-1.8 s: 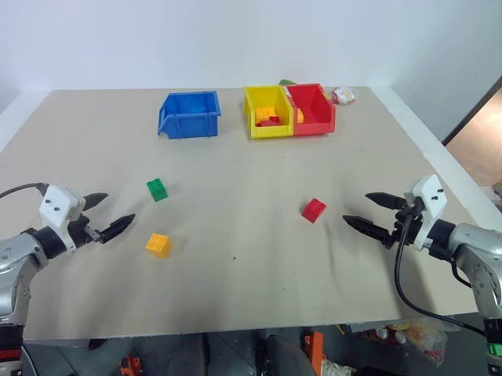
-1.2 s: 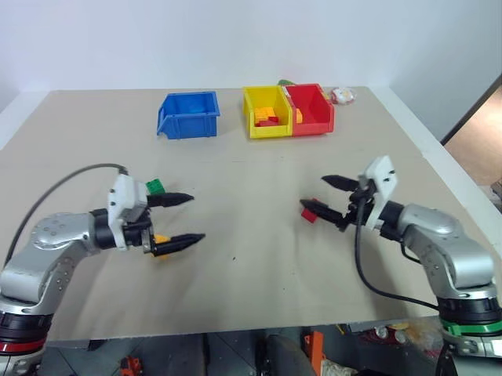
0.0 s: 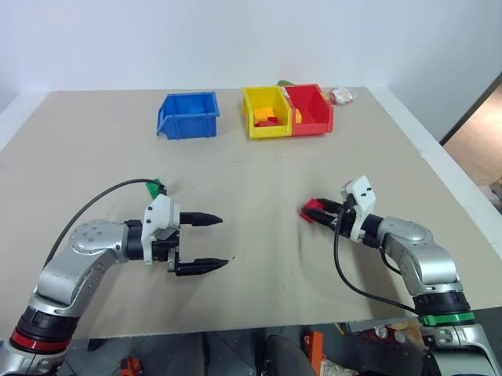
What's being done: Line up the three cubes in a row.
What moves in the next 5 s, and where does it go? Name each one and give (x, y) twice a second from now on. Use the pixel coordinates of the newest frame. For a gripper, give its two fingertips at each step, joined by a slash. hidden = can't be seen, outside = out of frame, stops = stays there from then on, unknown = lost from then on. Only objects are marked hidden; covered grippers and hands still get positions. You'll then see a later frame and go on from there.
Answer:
red cube: (311, 211) (285, 222) (278, 230) stops
green cube: (156, 190) (156, 190) (154, 190) (153, 190) (152, 189) (151, 189) (151, 189) (151, 189) (179, 184) (219, 205) (239, 228)
left gripper: (223, 221)/(229, 261) (225, 223)/(230, 265) (224, 227)/(230, 269) (213, 214)/(224, 253) (185, 194)/(199, 227) (154, 175)/(171, 198) (146, 176)/(163, 197) (154, 184)/(163, 196) (184, 177)/(190, 192) (222, 198)/(228, 215) (241, 222)/(247, 238)
right gripper: (315, 200)/(301, 209) (281, 210)/(277, 228) (272, 219)/(271, 238) (271, 208)/(275, 238) (267, 191)/(268, 226) (264, 175)/(258, 212) (264, 168)/(256, 205) (268, 168)/(258, 205) (276, 180)/(271, 219) (280, 191)/(279, 234) (279, 195)/(280, 238)

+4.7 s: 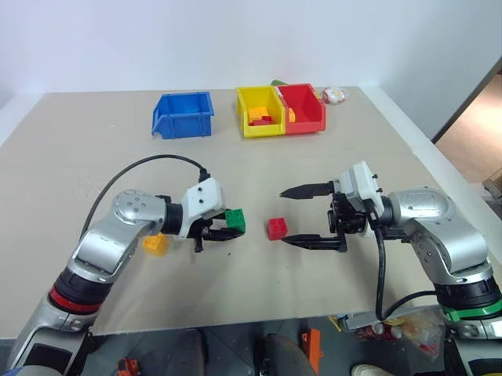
green cube: (235, 222) (241, 233) (240, 234) (238, 235) (235, 237) stops
yellow cube: (155, 243) (155, 243) (155, 243) (155, 243) (155, 243) (155, 243) (155, 243) (158, 241) (155, 242) (155, 243) (169, 242)
left gripper: (238, 215)/(244, 232) (242, 226)/(249, 243) (241, 228)/(247, 244) (240, 229)/(246, 245) (236, 229)/(243, 248) (233, 216)/(239, 251) (214, 190)/(227, 224) (141, 191)/(178, 206) (135, 228)/(169, 232) (151, 236)/(170, 241) (172, 234)/(183, 251)

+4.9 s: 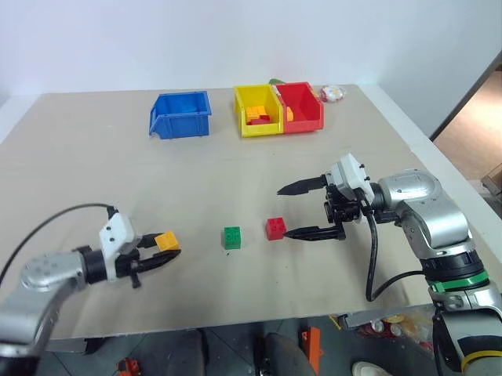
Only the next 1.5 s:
yellow cube: (167, 242) (176, 243) (185, 243) (188, 244)
left gripper: (169, 234)/(181, 251) (180, 234)/(188, 252) (190, 234)/(196, 254) (194, 234)/(198, 256)

